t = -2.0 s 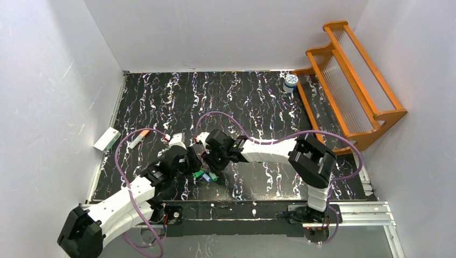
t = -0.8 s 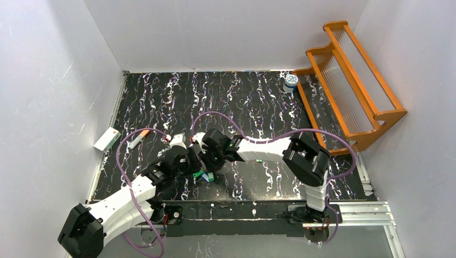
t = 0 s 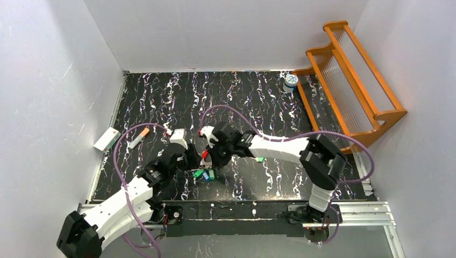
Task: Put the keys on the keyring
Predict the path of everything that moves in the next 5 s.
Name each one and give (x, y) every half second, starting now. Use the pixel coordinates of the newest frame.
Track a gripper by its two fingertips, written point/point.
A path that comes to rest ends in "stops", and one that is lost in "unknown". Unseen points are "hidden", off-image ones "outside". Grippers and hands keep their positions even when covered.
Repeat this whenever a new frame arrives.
keyring with coloured key tags: (205, 167) (210, 162) (218, 164) (221, 166) (222, 168) (222, 169) (223, 170) (226, 170) stops
robot's left gripper: (193, 158)/(200, 157) (204, 143)/(211, 146) (212, 144)/(217, 149) (219, 156)/(221, 163) (225, 164)/(226, 167) (226, 163)/(226, 164) (224, 161)/(224, 161) stops
robot's right gripper: (213, 165)/(213, 165) (217, 153)/(217, 153) (223, 157)/(223, 157) (228, 162)/(228, 162) (227, 163)/(227, 163) (226, 163)/(226, 163) (228, 161)/(230, 147) (227, 156)/(229, 148) (226, 161)/(227, 152) (226, 163)/(226, 159) (227, 161)/(227, 161)

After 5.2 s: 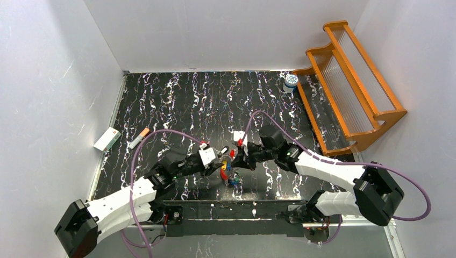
keyring with coloured key tags: (228, 170) (229, 177) (229, 179) (229, 179) (229, 179) (229, 178) (229, 177) stops
robot's left gripper: (222, 158)/(225, 163) (224, 164)/(226, 170) (227, 167)/(228, 170) stops
robot's right gripper: (231, 165)/(231, 165) (228, 168)/(228, 168) (227, 169)/(227, 169) (227, 169)/(227, 169) (227, 169)/(227, 169) (227, 169)/(227, 169) (228, 170)/(228, 152) (229, 148)/(236, 136) (246, 146)/(257, 144) (261, 155)/(268, 158) (261, 159)/(266, 162)

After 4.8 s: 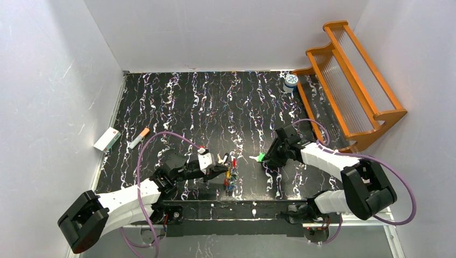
keyring with coloured key tags: (230, 175) (230, 175) (230, 175) (230, 173) (231, 170) (226, 161) (216, 158) (223, 167) stops
key with green tag: (259, 158) (257, 158) (261, 156) (261, 142) (255, 140) (250, 142) (249, 142) (247, 147) (241, 159) (233, 171) (232, 173)
robot's left gripper: (229, 169)/(229, 169) (229, 169)/(229, 169) (228, 169)/(228, 169) (228, 165)/(228, 165) (229, 161)/(229, 161) (225, 150)/(225, 150) (214, 145)/(214, 145) (226, 162)/(226, 162) (228, 168)/(228, 168) stops
robot's right gripper: (263, 159)/(268, 163) (263, 160)/(263, 161) (266, 150)/(266, 150) (264, 133)/(264, 133) (255, 134)/(255, 134) (252, 136)/(252, 136) (250, 136)/(250, 136) (249, 142)/(249, 142) (240, 156)/(240, 156) (230, 166)/(230, 166) (228, 167)/(228, 167)

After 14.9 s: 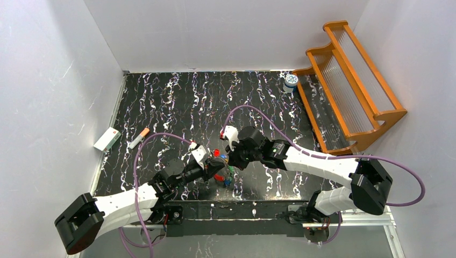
robot's right gripper: (229, 163)/(229, 163) (229, 162)/(229, 162) (230, 162)/(230, 162) (232, 168)/(238, 157) (234, 161)/(239, 151) (231, 167)/(233, 156) (229, 169)/(229, 159) (228, 167)/(228, 164) (227, 164)/(227, 164) (229, 161)/(229, 161) (228, 166)/(228, 166)

